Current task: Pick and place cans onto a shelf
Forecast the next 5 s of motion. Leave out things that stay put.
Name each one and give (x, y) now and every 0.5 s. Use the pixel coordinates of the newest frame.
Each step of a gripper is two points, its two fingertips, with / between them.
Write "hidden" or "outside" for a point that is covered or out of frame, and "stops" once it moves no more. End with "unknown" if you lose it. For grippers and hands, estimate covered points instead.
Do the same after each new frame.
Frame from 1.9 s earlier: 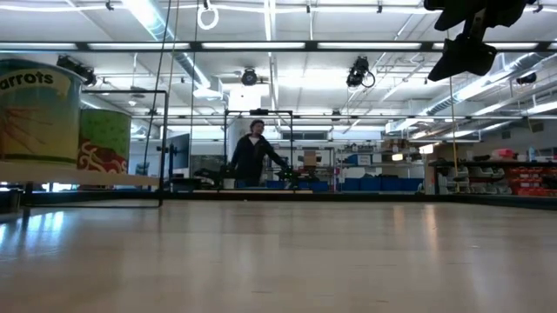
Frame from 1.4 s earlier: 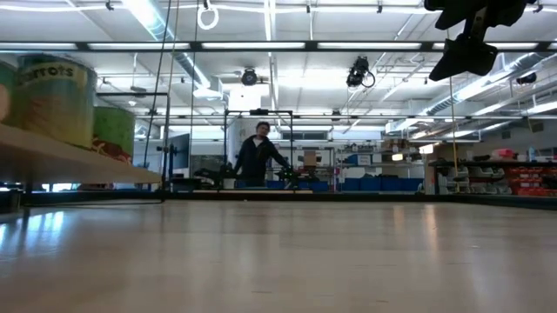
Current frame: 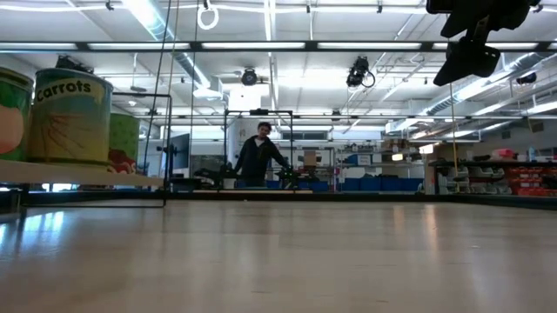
robot's right gripper: (444, 38)/(437, 84) (445, 40)/(438, 85) (446, 41)/(439, 86) (445, 41)/(438, 86) (439, 44)/(435, 87) (433, 49)/(430, 89) (435, 49)/(430, 88) (440, 32)/(425, 65) outside outside outside

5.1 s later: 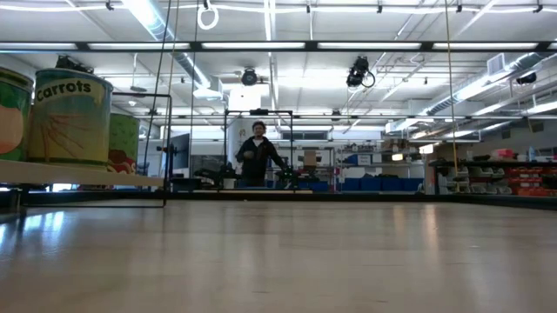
short yellow mushroom can: hidden hidden hidden hidden (274, 112) (281, 160) (297, 201) (301, 208) stops
robot's left gripper: outside outside outside outside outside (139, 26)/(154, 7) (160, 15)/outside outside (254, 52)/(260, 20) (259, 144)/(260, 125) (255, 217)/(257, 228)
robot's right gripper: outside outside outside (506, 103)/(506, 103) (330, 108)/(330, 109) (326, 163)/(325, 163) (344, 180)/(328, 178) (375, 50)/(328, 64) outside outside outside

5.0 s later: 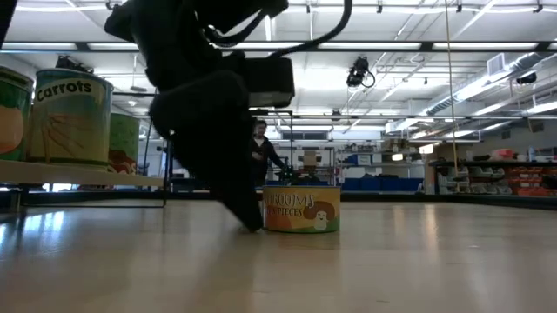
short yellow mushroom can: (301, 209) (323, 211) (339, 212) (339, 78) (127, 5) hidden hidden hidden hidden hidden hidden
robot's left gripper: (255, 217)/(257, 228) (314, 219)/(330, 227) (347, 219)/(375, 225) (349, 108)/(374, 74) (172, 28)/(92, 7) outside outside outside outside outside outside
robot's right gripper: outside outside/(484, 28) (448, 159)/(426, 156) (446, 122)/(423, 131) (432, 119)/(415, 129) (372, 72)/(368, 105) (378, 56)/(382, 109) (391, 42)/(394, 107) stops

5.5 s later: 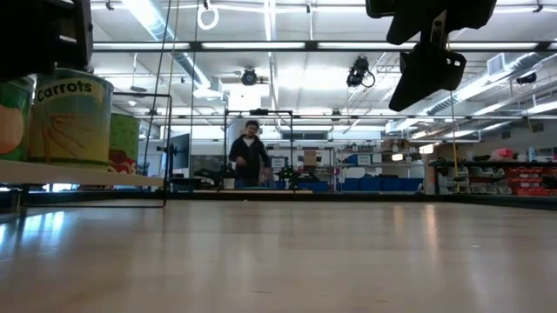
robot's left gripper: outside outside outside (13, 40)/outside outside outside outside (193, 16)/(193, 16) outside outside outside
robot's right gripper: (392, 46)/(394, 109) (398, 44)/(396, 108) (392, 46)/(393, 109) (365, 47)/(367, 101) (298, 12)/(298, 24) outside outside (405, 23)/(405, 24) outside outside outside

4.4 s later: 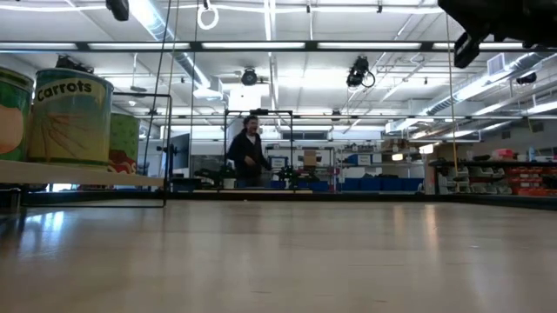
robot's left gripper: outside outside outside outside outside outside outside (127, 21)/(125, 18) outside outside outside
robot's right gripper: (438, 0)/(437, 2) outside outside outside (456, 20)/(454, 22) (480, 3)/(477, 5) stops

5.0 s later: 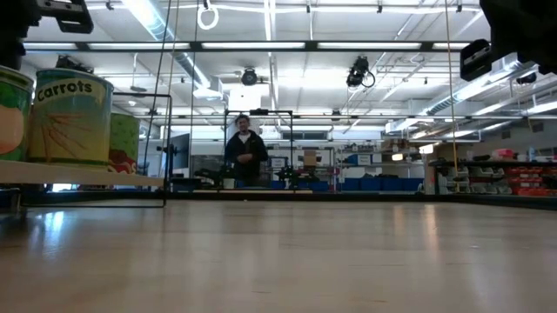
robot's left gripper: outside outside outside outside (69, 12)/(64, 9) (110, 34)/(107, 32) (132, 52)/(130, 50) (138, 64)/(136, 61) stops
robot's right gripper: (483, 2)/(480, 4) (483, 3)/(480, 6) (465, 43)/(463, 45) (445, 74)/(444, 75) stops

